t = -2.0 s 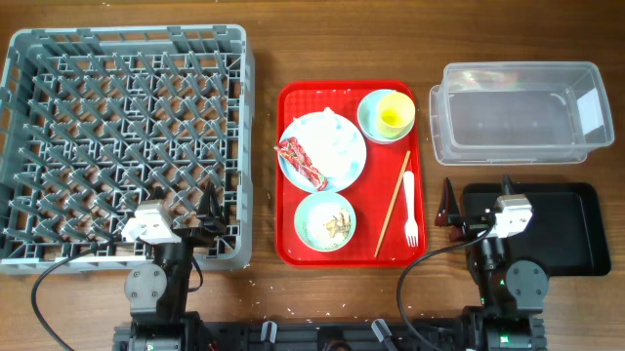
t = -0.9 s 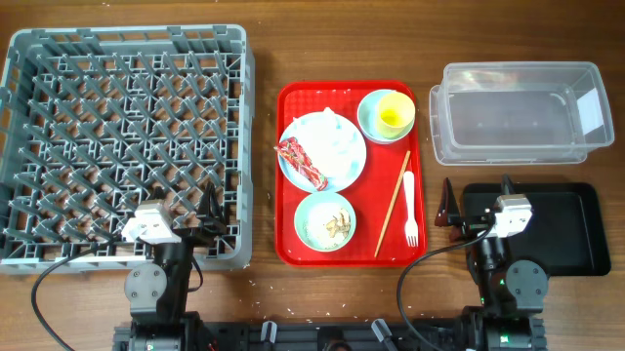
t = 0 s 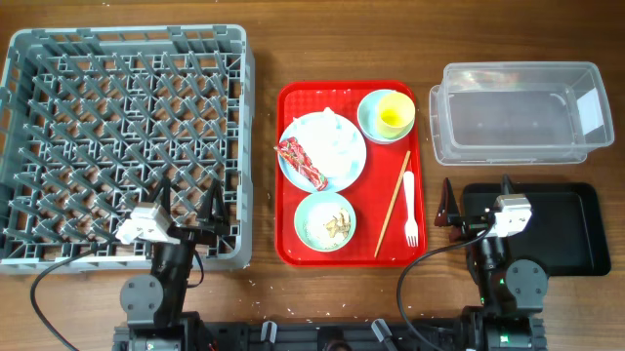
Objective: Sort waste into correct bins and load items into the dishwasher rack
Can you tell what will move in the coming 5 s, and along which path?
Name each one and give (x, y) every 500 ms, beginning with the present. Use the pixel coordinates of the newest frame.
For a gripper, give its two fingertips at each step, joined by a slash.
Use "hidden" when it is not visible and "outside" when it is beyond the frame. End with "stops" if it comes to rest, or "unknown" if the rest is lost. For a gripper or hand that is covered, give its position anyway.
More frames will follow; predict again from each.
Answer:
crumpled white napkin: (323, 135) (323, 135) (323, 135) (323, 135) (323, 135) (323, 135) (323, 135) (323, 135) (321, 137) (345, 125) (464, 61)
robot's left gripper: (167, 177)/(214, 179) (199, 140)/(244, 148) (293, 117)/(344, 121) (227, 103)/(278, 91) (93, 136)/(128, 92) (87, 140)/(121, 95) stops
robot's right gripper: (447, 179)/(501, 176) (447, 179)/(500, 176) (447, 179)/(500, 176) (447, 179)/(500, 176) (447, 179)/(500, 176) (523, 211)/(526, 171) (334, 81)/(380, 68) (308, 137)/(337, 139) (312, 144)/(333, 148) (324, 141)/(325, 141) (456, 48)/(456, 48)

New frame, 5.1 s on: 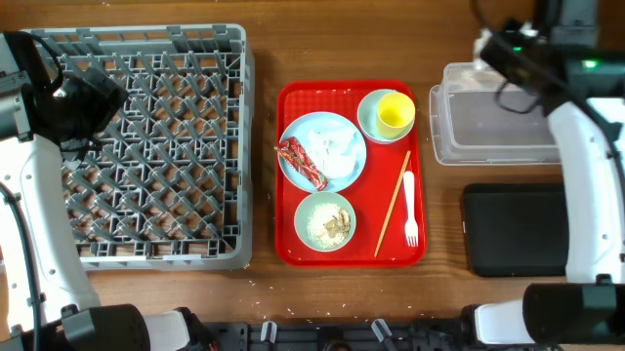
crumpled white napkin: (488, 49) (483, 126) stops
crumpled white napkin: (332, 152) (332, 152) (332, 152) (332, 154) (400, 142) (468, 130) (495, 125) stops
red snack wrapper: (302, 163) (302, 163) (302, 163) (302, 163) (302, 163) (302, 163) (302, 163) (302, 163) (305, 164) (311, 158) (465, 121)
robot's right gripper: (501, 50)/(502, 50) (360, 77)/(403, 84) (308, 139)/(332, 138) (322, 141)/(333, 141) (351, 88)/(351, 88) (515, 55)/(547, 83) (333, 101)/(376, 98) (282, 176)/(306, 157) (295, 167)/(314, 154) (314, 156)/(314, 156) (500, 52)/(526, 68)

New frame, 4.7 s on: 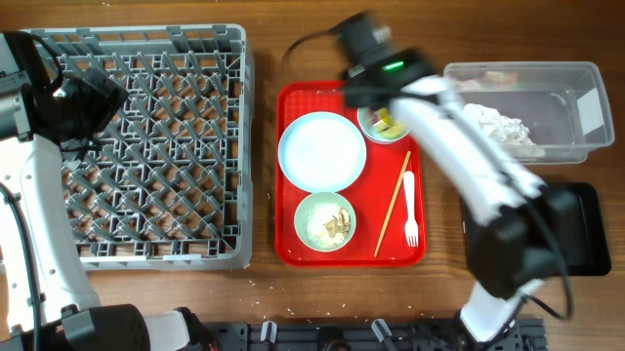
red snack wrapper: (379, 110) (522, 129) (523, 129) (524, 129) (525, 129) (525, 129) hidden (525, 129) stops
light green bowl: (325, 221) (325, 221) (325, 221) (325, 221) (325, 221) (325, 221) (325, 221) (325, 221) (325, 221) (368, 194) (422, 161)
rice and food scraps: (328, 224) (328, 224) (328, 224) (328, 224) (328, 224) (328, 224) (328, 224) (328, 224) (328, 224) (370, 199) (422, 168)
robot's left gripper: (87, 140)/(121, 95) (87, 140)/(121, 95) (87, 140)/(121, 95) (87, 140)/(121, 95) (87, 140)/(121, 95) (129, 122)/(159, 80) (93, 137)/(130, 95) stops
robot's right gripper: (365, 90)/(365, 90) (482, 64)/(524, 91) (320, 92)/(358, 86) (326, 87)/(374, 93) (483, 58)/(515, 99) (484, 55)/(516, 96) (442, 54)/(474, 90) (291, 203)/(321, 202) (290, 232)/(307, 229) (302, 228)/(302, 228) (336, 181)/(336, 181)

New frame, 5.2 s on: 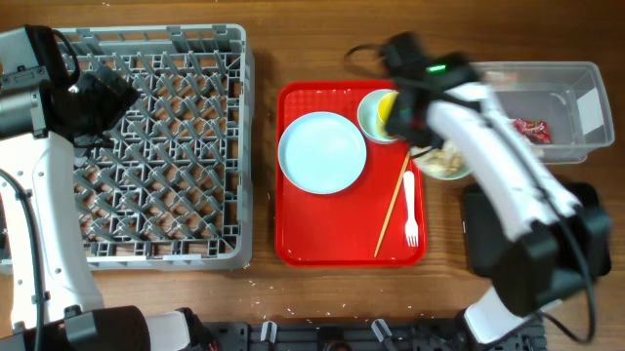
light green bowl: (443, 147) (541, 165) (542, 194) (541, 185) (554, 189) (553, 182) (553, 180) (547, 176) (541, 164) (366, 185) (333, 210)
rice and food scraps: (442, 155) (542, 173) (549, 209) (544, 218) (538, 221) stops
robot's right gripper: (413, 138)/(413, 138) (545, 150)/(546, 150) (553, 168)/(553, 168) (556, 164)/(556, 164) (574, 170)/(573, 170) (576, 164)/(575, 164) (581, 161)/(580, 161) (584, 160)/(584, 160) (558, 144)/(558, 144) (339, 177)/(340, 177) (309, 211)/(309, 211)

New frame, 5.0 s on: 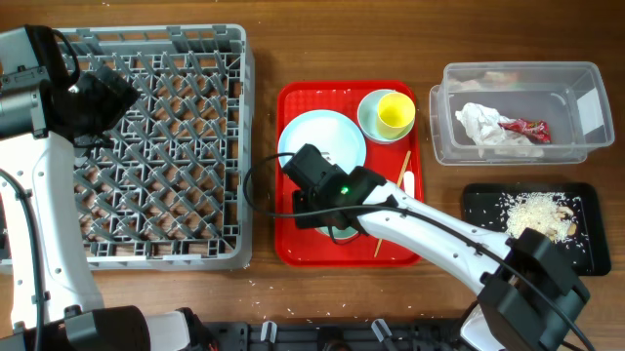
light green bowl: (333, 210) (325, 221) (325, 221) (325, 221) (327, 221) (333, 220) (320, 204) (258, 134) (205, 123) (153, 111) (129, 117)
robot's left gripper: (91, 137)/(128, 94) (91, 137)/(128, 94) (93, 136)/(130, 93) (277, 143)/(323, 141) (356, 221)/(382, 231) (354, 227)/(371, 233) (359, 233)/(359, 233) (266, 76)/(266, 76) (133, 59)/(133, 59) (116, 82)/(116, 82) (98, 128)/(96, 117)
robot's right gripper: (309, 211)/(309, 211) (290, 209)/(333, 202) (486, 86)/(537, 121) stops

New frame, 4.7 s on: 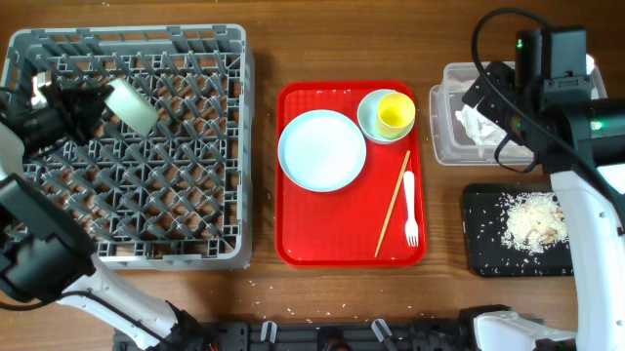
light green bowl: (132, 106) (126, 125) (124, 136) (125, 138) stops
light blue plate: (322, 150) (322, 150) (322, 150) (322, 150) (322, 150) (322, 150) (322, 150) (295, 126) (260, 96) (226, 65) (231, 82)
robot's left gripper: (113, 89)/(113, 89) (72, 135)/(74, 110) (148, 122)/(148, 122) (112, 126)/(112, 126) (106, 117)/(106, 117) (305, 132)/(338, 135) (348, 171)/(373, 184) (351, 181)/(351, 181) (302, 75)/(302, 75) (221, 47)/(221, 47) (188, 69)/(208, 52)

